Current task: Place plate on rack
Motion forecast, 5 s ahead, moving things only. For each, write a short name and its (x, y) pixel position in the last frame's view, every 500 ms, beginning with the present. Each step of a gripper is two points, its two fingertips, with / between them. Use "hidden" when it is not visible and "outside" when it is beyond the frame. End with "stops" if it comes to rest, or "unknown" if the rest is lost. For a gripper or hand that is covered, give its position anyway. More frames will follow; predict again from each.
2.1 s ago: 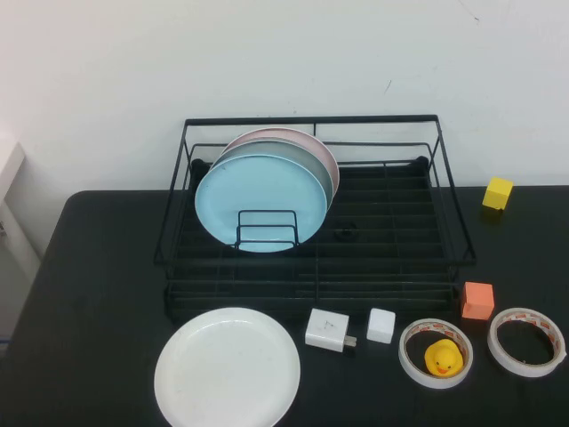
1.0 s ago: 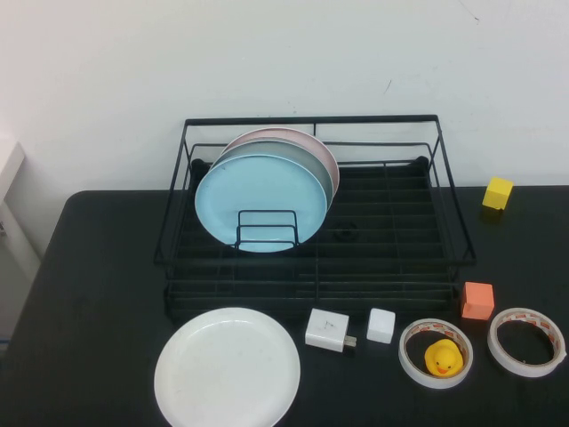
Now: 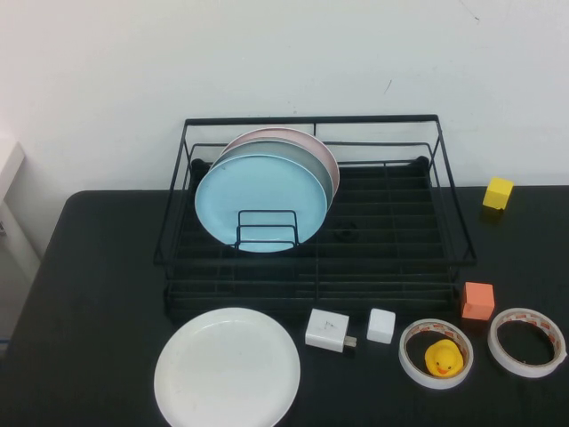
white plate: (227, 370) (227, 370) (227, 370) (227, 370) (227, 370) (227, 370) (226, 370) (223, 370) (213, 374) (209, 380) (209, 381)
robot's left gripper: outside outside (14, 245)/(14, 245) (165, 376)/(165, 376) outside outside (68, 402)/(68, 402) (73, 398)/(73, 398) (76, 397)/(77, 397) (79, 399)/(80, 399) (83, 399)/(83, 398)
robot's right gripper: outside outside outside (522, 384)/(522, 384) (349, 412)/(349, 412) (292, 371)/(313, 367) (271, 374)/(304, 382) (266, 381)/(293, 394) (278, 388)/(281, 390) (279, 388)/(281, 389) (273, 384)/(293, 388)

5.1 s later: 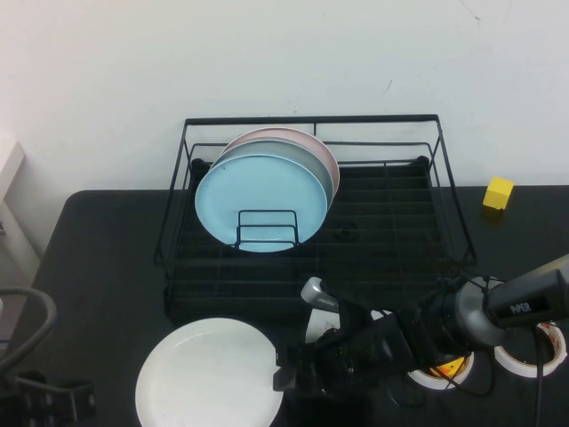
white plate: (209, 381) (209, 381) (209, 381) (206, 381) (200, 382) (193, 371) (213, 355) (221, 327) (206, 291) (182, 233) (181, 167)
robot's left gripper: (87, 397)/(87, 397) (93, 401)/(93, 401) (94, 402)/(94, 402) (95, 402)/(95, 402) (98, 406)/(98, 406) (105, 402)/(105, 402) (123, 355)/(143, 351) (104, 347)/(145, 342) (122, 327)/(127, 327) (119, 279)/(124, 280) (49, 121)/(55, 124)
robot's right gripper: (274, 384)/(292, 388) (272, 384)/(289, 390) (276, 385)/(288, 389) (273, 388)/(284, 392) (264, 393)/(274, 396) (263, 381)/(264, 382) (300, 317)/(301, 316) (315, 269)/(316, 268) (296, 244)/(297, 243) (250, 219)/(279, 187) (407, 21)/outside

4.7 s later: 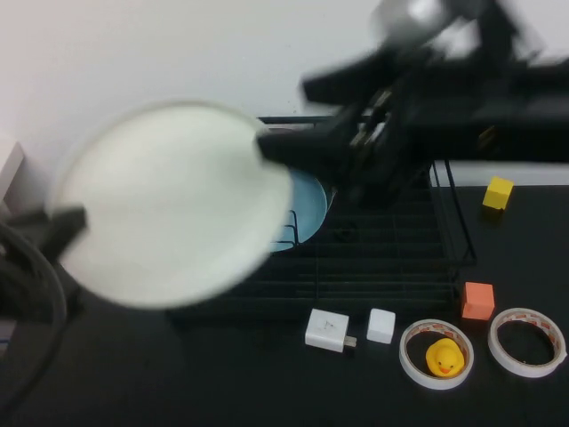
white plate: (171, 205) (198, 159) (251, 173) (256, 180) (258, 208) (265, 213) (271, 218) stops
robot's left gripper: (71, 216)/(77, 218) (130, 131)/(134, 136) (205, 128)/(207, 132) (218, 138)/(220, 142) (229, 149)/(244, 177) (205, 105)/(230, 123) (129, 74)/(130, 74) (115, 288)/(115, 288) (87, 329)/(87, 329) (66, 333)/(67, 333) outside
robot's right gripper: (267, 142)/(305, 92) (511, 71)/(515, 56) outside outside outside outside outside outside outside stops

